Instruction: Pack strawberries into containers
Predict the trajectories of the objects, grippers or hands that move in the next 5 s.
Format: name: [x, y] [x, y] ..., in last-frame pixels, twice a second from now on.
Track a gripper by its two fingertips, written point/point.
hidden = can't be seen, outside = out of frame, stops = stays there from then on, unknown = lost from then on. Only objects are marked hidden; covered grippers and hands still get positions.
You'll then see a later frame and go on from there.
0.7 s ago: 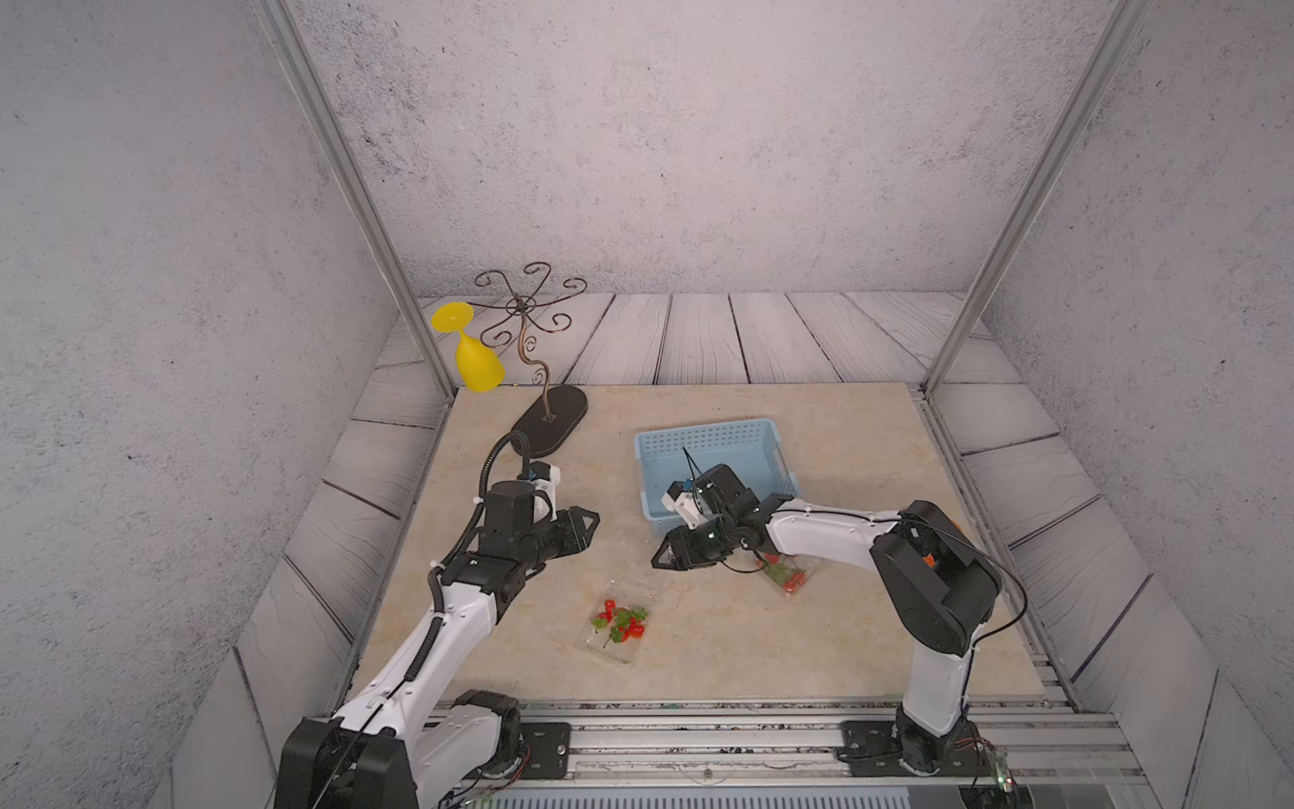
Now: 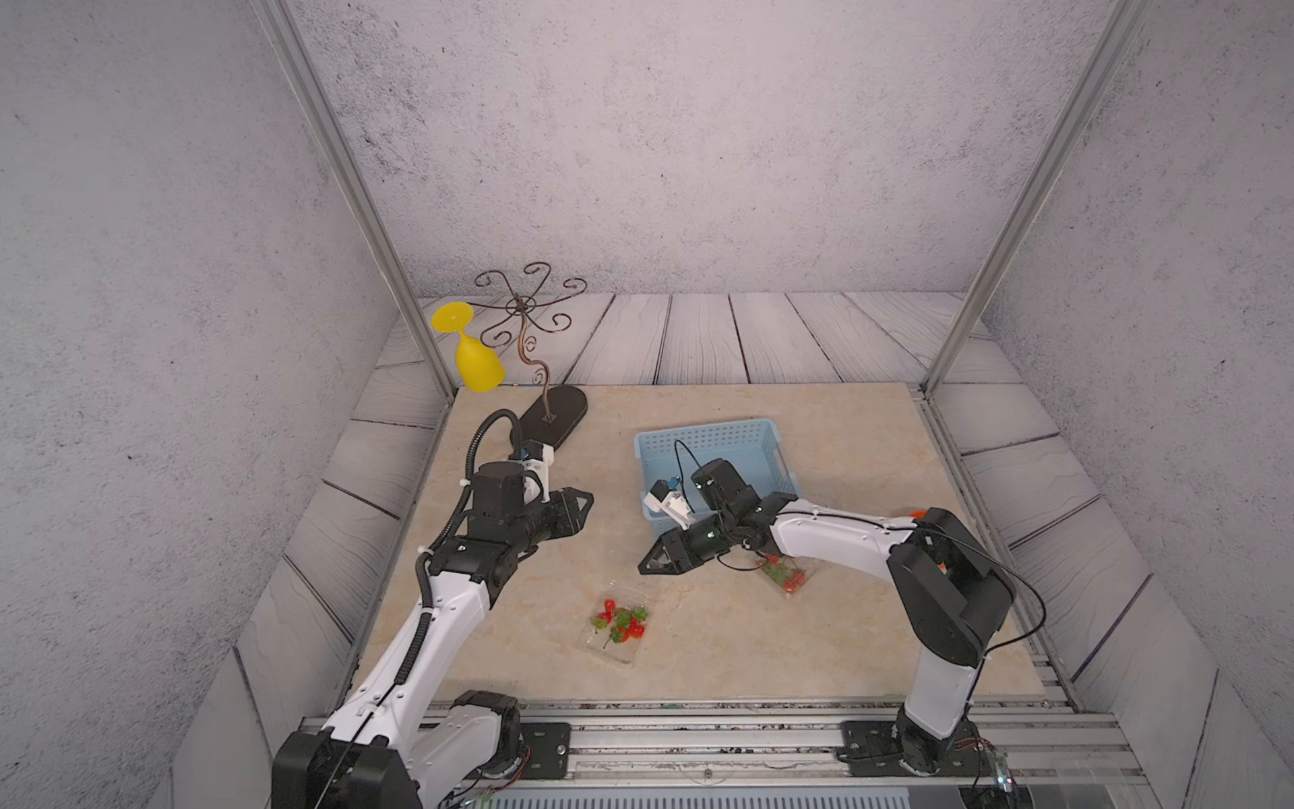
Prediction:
clear strawberry clamshell container: [619, 621] [606, 638] [601, 645] [601, 645] [601, 646] [603, 650] stops
robot's left gripper: [574, 501]/[591, 497] [575, 520]/[592, 517] [580, 538]/[597, 536] [587, 579]/[603, 576] [586, 605]/[603, 602] [585, 620]/[602, 617] [586, 621]/[602, 617] [587, 620]/[602, 617] [579, 614]/[595, 611] [582, 626]/[598, 623] [584, 628]/[600, 625]
robot's right gripper: [640, 571]/[650, 567] [627, 610]/[636, 602] [617, 637]/[625, 625] [609, 638]/[619, 627] [614, 644]/[623, 634] [622, 640]/[637, 630] [627, 640]/[645, 630] [627, 649]/[643, 637] [630, 645]/[645, 634] [630, 640]/[647, 627] [628, 659]/[629, 659]

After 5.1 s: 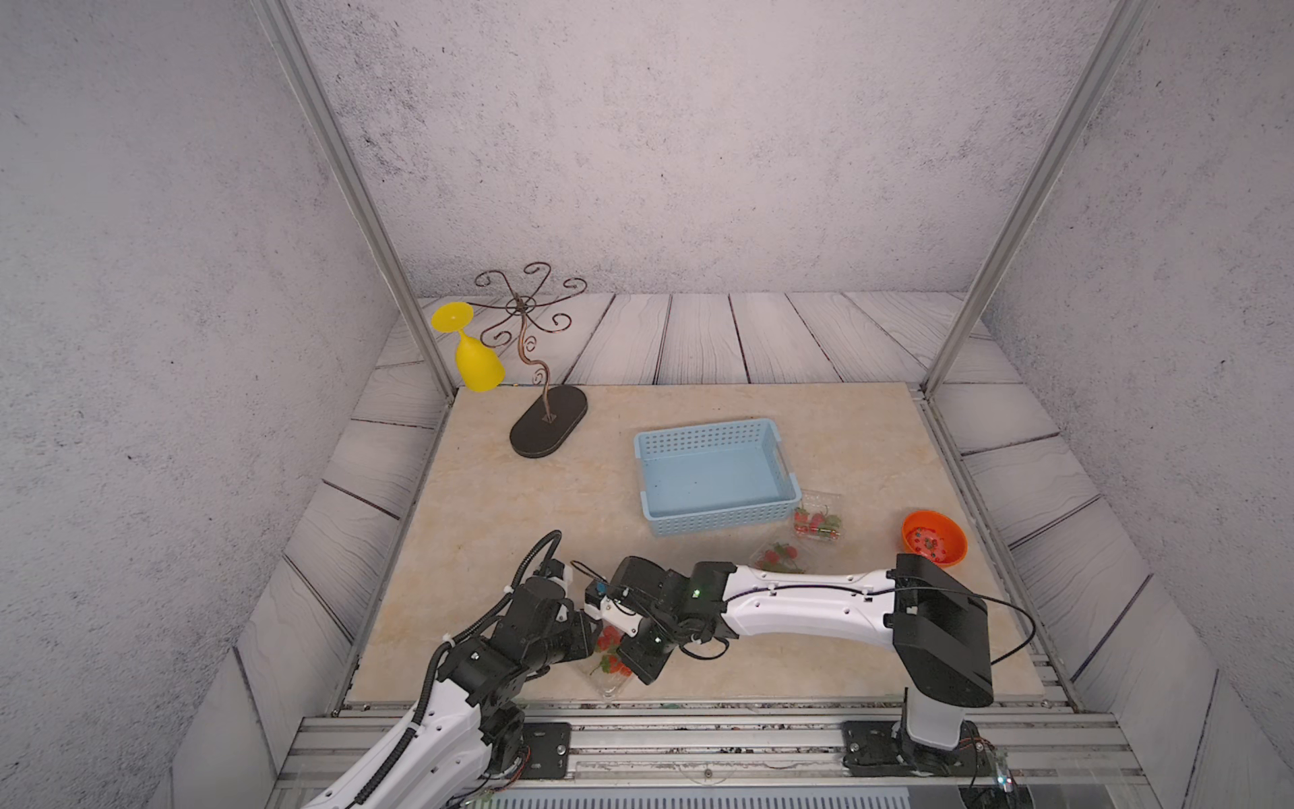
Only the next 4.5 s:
clear strawberry clamshell container: [609, 655] [607, 657] [607, 657] [607, 657] [607, 657] [607, 657] [631, 638] stops
robot's left gripper: [584, 628]/[600, 625] [580, 631]/[596, 628] [578, 635]/[594, 631] [570, 637]/[586, 633] [570, 638]/[586, 633] [570, 638]/[586, 633] [567, 613]/[583, 609] [517, 547]/[551, 533] [466, 518]/[512, 500] [480, 511]/[525, 502]
robot's right gripper: [626, 661]/[626, 661] [615, 674]/[616, 673] [617, 678]/[617, 677] [605, 666]/[606, 665] [606, 687]/[607, 686] [610, 692]/[610, 691] [627, 645]/[646, 634] [753, 507]/[796, 505] [878, 489]/[933, 501] [863, 499]/[916, 508]

